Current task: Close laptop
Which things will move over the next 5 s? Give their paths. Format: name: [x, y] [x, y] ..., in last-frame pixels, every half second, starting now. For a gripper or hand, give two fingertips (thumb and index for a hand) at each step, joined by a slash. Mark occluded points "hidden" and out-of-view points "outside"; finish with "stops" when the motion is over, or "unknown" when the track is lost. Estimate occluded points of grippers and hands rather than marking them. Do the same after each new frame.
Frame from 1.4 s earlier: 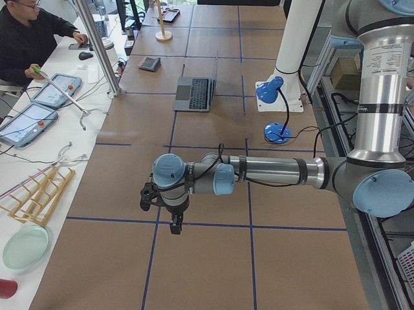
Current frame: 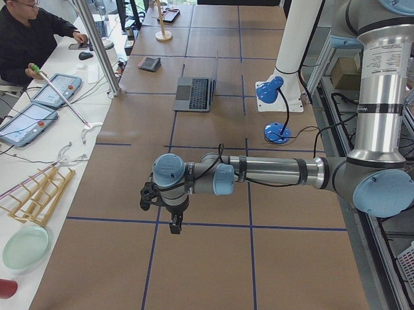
robot's left gripper: [179, 228]/[183, 205] [178, 228]/[182, 205] [178, 228]/[182, 204] [175, 212]/[180, 189] [179, 169]/[183, 149] [192, 121]/[193, 103] [201, 92]/[200, 77] [213, 74]/[212, 70] [226, 70]/[226, 70] [235, 75]/[235, 75] [233, 79]/[233, 79]
robot's right gripper: [210, 1]/outside [210, 1]/outside [209, 1]/outside outside outside [201, 1]/outside [205, 10]/[207, 6] [210, 20]/[212, 18] [223, 25]/[223, 25] [230, 38]/[230, 38] [230, 54]/[230, 54]

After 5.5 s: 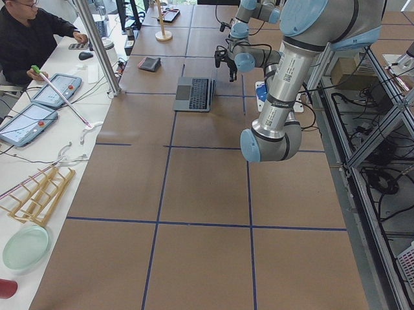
robot's left gripper: [231, 82]/[231, 81] [224, 81]/[224, 81] [213, 80]/[213, 80] [205, 79]/[205, 79] [197, 79]/[197, 79] [188, 84]/[188, 84] [185, 89]/[185, 89] [183, 92]/[183, 92] [180, 96]/[180, 96] [180, 101]/[180, 100] [181, 102]/[181, 101]
robot's right gripper: [226, 64]/[226, 64] [222, 65]/[222, 65] [217, 65]/[217, 65] [206, 64]/[206, 64] [197, 65]/[197, 65] [193, 66]/[193, 66] [187, 72]/[187, 72] [184, 75]/[184, 75] [182, 73]/[182, 73] [179, 65]/[180, 65] [175, 53]/[179, 50]

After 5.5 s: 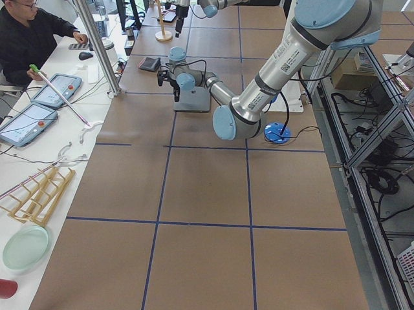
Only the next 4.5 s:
hand on the left: [36, 70]/[45, 76] [36, 70]/[45, 76] [36, 70]/[45, 76] [36, 70]/[45, 76] [36, 70]/[45, 76] [36, 70]/[45, 76] [36, 70]/[45, 76] [36, 67]/[46, 75] [37, 64]/[47, 74] [38, 61]/[49, 73]
robot's left gripper: [177, 102]/[177, 95] [170, 110]/[170, 96] [166, 131]/[169, 117] [162, 176]/[167, 157] [173, 226]/[176, 202] [175, 232]/[179, 208] [178, 230]/[180, 205] [182, 232]/[184, 208] stops
robot's right gripper: [178, 40]/[181, 36] [194, 27]/[194, 22] [208, 11]/[205, 6] [213, 2]/outside [214, 3]/outside [215, 5]/[215, 0] stops

